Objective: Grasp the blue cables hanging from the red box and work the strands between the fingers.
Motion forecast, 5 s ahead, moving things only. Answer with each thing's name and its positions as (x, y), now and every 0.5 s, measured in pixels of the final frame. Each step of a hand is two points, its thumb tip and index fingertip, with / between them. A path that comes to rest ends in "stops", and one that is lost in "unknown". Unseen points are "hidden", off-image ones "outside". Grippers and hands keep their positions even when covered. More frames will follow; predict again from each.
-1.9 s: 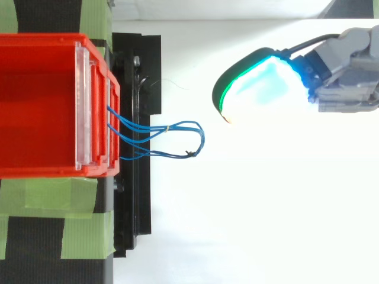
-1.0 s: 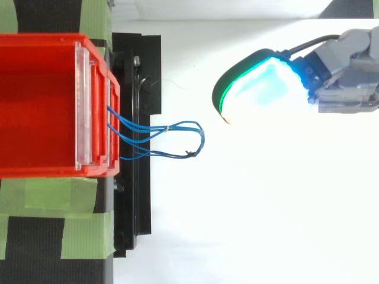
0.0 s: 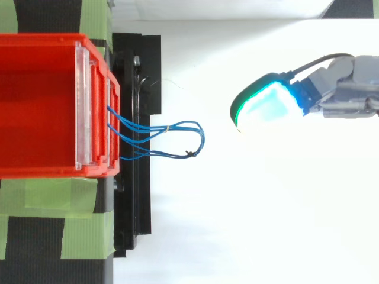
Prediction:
robot hand: (378, 154)/(243, 131) (378, 151)/(253, 129) (369, 107)/(259, 76) (328, 82)/(237, 62) (308, 79)/(219, 56) (264, 113)/(183, 73) (245, 136)/(170, 83) (244, 143)/(172, 83) (226, 148)/(164, 92) (212, 151)/(154, 97) (201, 156)/(146, 105)

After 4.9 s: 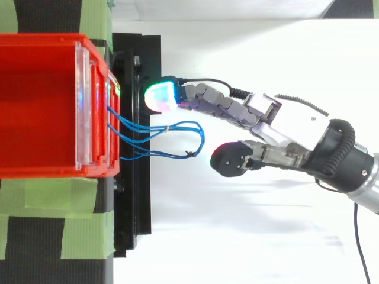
blue cable bundle: (162, 137) (162, 137) (162, 137) (162, 139) (166, 139) (175, 137) (178, 137) (177, 137) (178, 137) (181, 136) (185, 134)
robot hand: (201, 155)/(147, 104) (200, 158)/(143, 108) (201, 167)/(134, 116) (198, 177)/(130, 122) (194, 183)/(131, 127) (192, 186)/(132, 133) (191, 187)/(133, 139) (192, 186)/(135, 146) (194, 188)/(144, 163) (196, 191)/(157, 173) (203, 192)/(167, 173)

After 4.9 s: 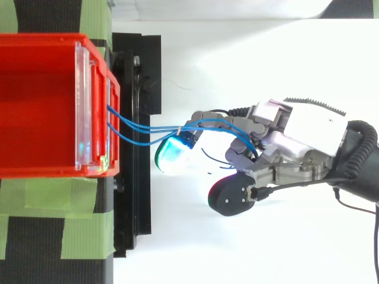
blue cable bundle: (184, 135) (190, 133) (195, 131) (195, 131) (195, 131) (195, 131) (195, 130) (196, 126) (199, 118) (199, 111) (200, 111)
robot hand: (200, 192)/(165, 174) (217, 191)/(177, 171) (232, 191)/(187, 170) (232, 191)/(188, 170) (232, 191)/(187, 170) (232, 191)/(184, 169) (232, 191)/(183, 166) (237, 174)/(184, 152) (243, 152)/(186, 130) (243, 139)/(185, 112) (240, 135)/(187, 112)

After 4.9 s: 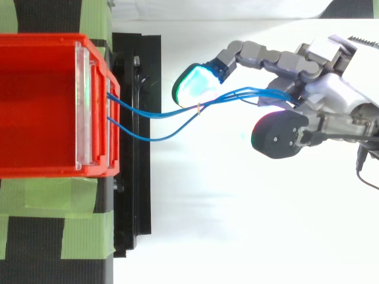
blue cable bundle: (200, 109) (201, 116) (201, 122) (201, 125) (201, 125) (201, 130) (202, 130) (202, 129) stops
robot hand: (242, 135)/(185, 110) (233, 135)/(195, 121) (224, 134)/(205, 132) (217, 134)/(210, 138) (213, 133)/(210, 137) (212, 141)/(208, 143) (211, 138)/(205, 144) (210, 136)/(202, 143) (209, 136)/(199, 142) stops

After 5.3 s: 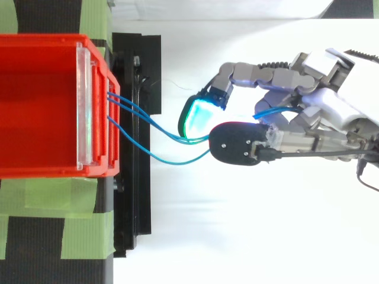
blue cable bundle: (202, 127) (202, 125) (202, 123) (201, 121) stops
robot hand: (210, 139)/(195, 143) (207, 143)/(195, 140) (206, 140)/(193, 138) (206, 137)/(192, 136) (206, 136)/(191, 136) (207, 136)/(190, 137) (205, 134)/(188, 136) (205, 132)/(188, 135) (205, 130)/(188, 134) (209, 130)/(187, 138) (207, 131)/(185, 140)

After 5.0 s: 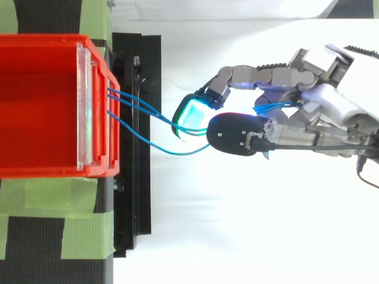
blue cable bundle: (201, 119) (201, 117) (200, 122) (199, 119) (198, 114) (199, 102) (201, 103) (203, 101) (204, 92) stops
robot hand: (207, 131)/(185, 140) (205, 136)/(187, 140) (205, 146)/(190, 148) (214, 146)/(196, 150) (217, 139)/(200, 146) (217, 117)/(202, 126) (213, 113)/(200, 123) (210, 106)/(198, 117) (205, 94)/(196, 105) (204, 91)/(192, 101) (205, 90)/(188, 99)

